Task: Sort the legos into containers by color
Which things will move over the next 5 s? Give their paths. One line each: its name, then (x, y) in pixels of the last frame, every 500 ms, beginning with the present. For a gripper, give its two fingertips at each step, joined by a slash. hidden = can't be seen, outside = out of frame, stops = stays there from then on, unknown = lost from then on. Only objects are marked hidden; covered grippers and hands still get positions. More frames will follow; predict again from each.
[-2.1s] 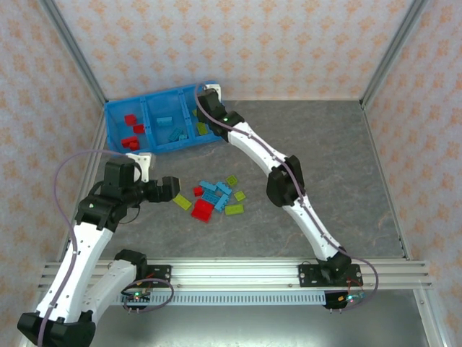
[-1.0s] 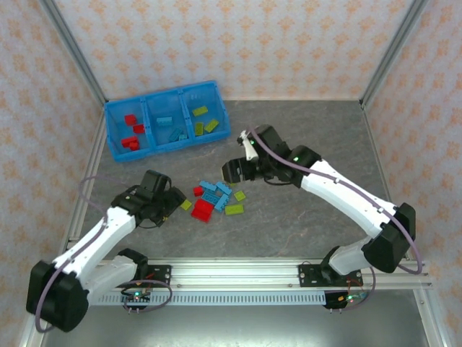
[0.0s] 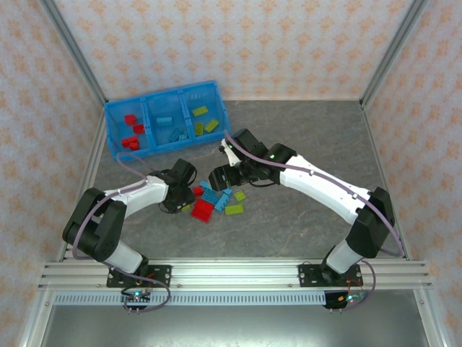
long green brick: (184, 205) (187, 198) hidden hidden (195, 106) stops
blue brick: (224, 189) (224, 189) (224, 188) (224, 188) (224, 188) (224, 189) hidden hidden hidden hidden (164, 132)
robot's left gripper: (178, 206)/(188, 200) (188, 175)/(194, 172) (192, 107)/(199, 104) (187, 109)/(200, 103) (153, 152)/(173, 149) (152, 175)/(175, 177) (151, 176)/(175, 179) (137, 177)/(165, 181) (130, 176)/(159, 179) (130, 176)/(160, 178) (163, 193)/(187, 182)
robot's right gripper: (214, 183)/(233, 176) (216, 180)/(235, 174) (226, 172)/(247, 168) (237, 172)/(260, 167) (221, 184)/(231, 180) (219, 190)/(227, 186) (221, 191)/(225, 189) (197, 152)/(202, 150) (162, 131)/(166, 130) (159, 138)/(169, 132) (207, 162)/(224, 154)

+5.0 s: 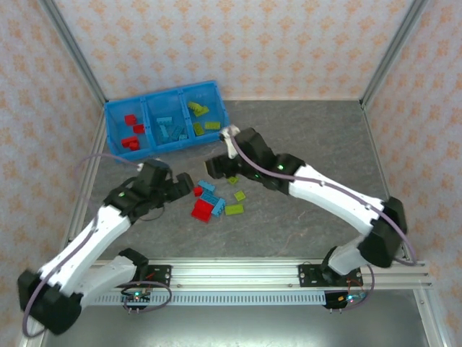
small red brick: (198, 191) hidden hidden hidden hidden hidden hidden hidden (122, 129) stops
robot's left gripper: (164, 194)/(188, 183) (188, 199)/(206, 192) (191, 191)/(205, 186) (189, 195)/(200, 191) (188, 196)/(195, 194) (145, 140)/(152, 135) (126, 130)/(134, 120) (160, 140)/(173, 133) (169, 183)/(185, 186) (162, 184)/(186, 191) (131, 178)/(161, 178)
robot's right gripper: (208, 163)/(226, 155) (229, 185)/(248, 180) (225, 182)/(244, 177) (224, 183)/(243, 178) (221, 187)/(240, 181) (215, 184)/(234, 179) (223, 181)/(243, 176) (214, 185)/(234, 179) (203, 185)/(213, 182) (198, 166)/(201, 165) (167, 123)/(170, 122)

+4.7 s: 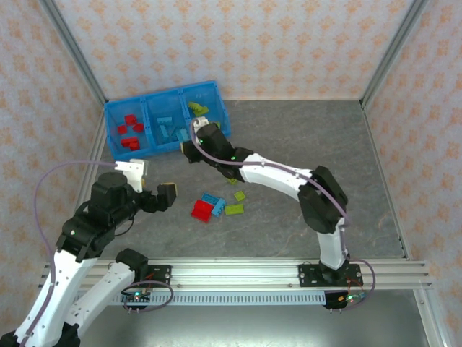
small green brick: (232, 179) (232, 179) (232, 179) hidden hidden hidden hidden hidden hidden (210, 116) hidden
robot's left gripper: (145, 180)/(173, 184) (130, 178)/(160, 178) (129, 178)/(159, 177) (149, 180)/(175, 183) (159, 181)/(183, 186) stops
robot's right gripper: (186, 145)/(189, 144) (166, 125)/(173, 123) (167, 136)/(179, 131) (213, 153)/(232, 147) (226, 184)/(244, 174) (231, 179)/(237, 176) (210, 126)/(217, 125) (200, 113)/(212, 110) (223, 138)/(235, 137) (230, 194)/(245, 190) (236, 196)/(243, 194)

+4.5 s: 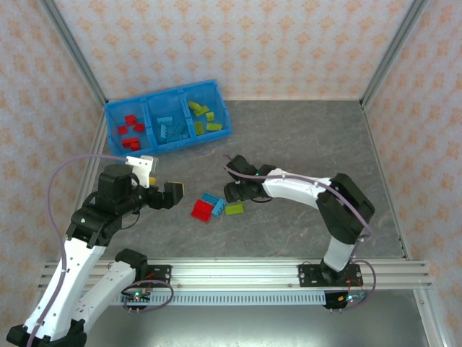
blue brick: (219, 207) (219, 207) (219, 207) (219, 207) (219, 207) (219, 207) (218, 207) (217, 207) (217, 204) (217, 202) (216, 194)
blue brick: (210, 199) (210, 199) (210, 199) (210, 199) (210, 199) (210, 199) (210, 198) (209, 198) (202, 195) (197, 194) (197, 194)
robot's right gripper: (231, 195)/(245, 191) (237, 195)/(243, 193) (215, 140)/(222, 138) (200, 114)/(210, 111) (207, 128)/(222, 124) (228, 188)/(245, 185) (226, 213)/(246, 209) (228, 211)/(243, 208) (230, 187)/(244, 185) (227, 190)/(244, 189) (223, 207)/(244, 217)

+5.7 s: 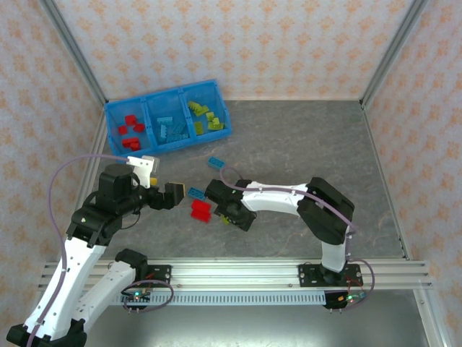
long green brick: (231, 218) (235, 219) hidden hidden hidden (209, 128) stops
blue brick: (216, 163) (217, 161) (217, 161) (217, 161) (217, 161) (217, 161) hidden hidden hidden (171, 124) (172, 124)
robot's left gripper: (158, 181)/(182, 186) (158, 181)/(182, 186) (157, 180)/(182, 186) (156, 180)/(181, 185) (156, 184)/(183, 182) (200, 175)/(223, 163) (213, 163)/(230, 149) (213, 165)/(219, 160) (206, 153)/(212, 149) (167, 114)/(174, 109) (155, 128)/(167, 118)
robot's right gripper: (225, 213)/(243, 223) (237, 216)/(243, 219) (208, 128)/(215, 129) (201, 113)/(215, 111) (223, 114)/(241, 111) (254, 166)/(276, 162) (259, 170)/(282, 165) (262, 169)/(284, 165) (246, 175)/(267, 171) (246, 174)/(266, 170) (239, 176)/(260, 173)

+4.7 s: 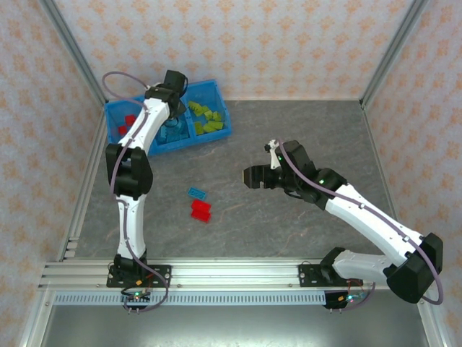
blue brick: (197, 194) hidden hidden hidden hidden hidden hidden (167, 135) stops
robot's left gripper: (161, 118)/(174, 110) (152, 140)/(166, 131) (143, 190)/(162, 187) (142, 192)/(164, 189) (139, 191)/(162, 188) (140, 191)/(163, 188) (139, 191)/(163, 188) (164, 208)/(183, 195) (193, 219)/(213, 209) (193, 221)/(208, 214) (187, 223)/(195, 221)
robot's right gripper: (247, 174)/(267, 171) (219, 186)/(240, 179) (192, 200)/(210, 191) (196, 195)/(204, 191) (187, 162)/(193, 159) (165, 126)/(171, 123) (161, 136)/(174, 130) (192, 147)/(212, 140) (234, 178)/(255, 173) (233, 180)/(254, 175) (218, 200)/(236, 194)

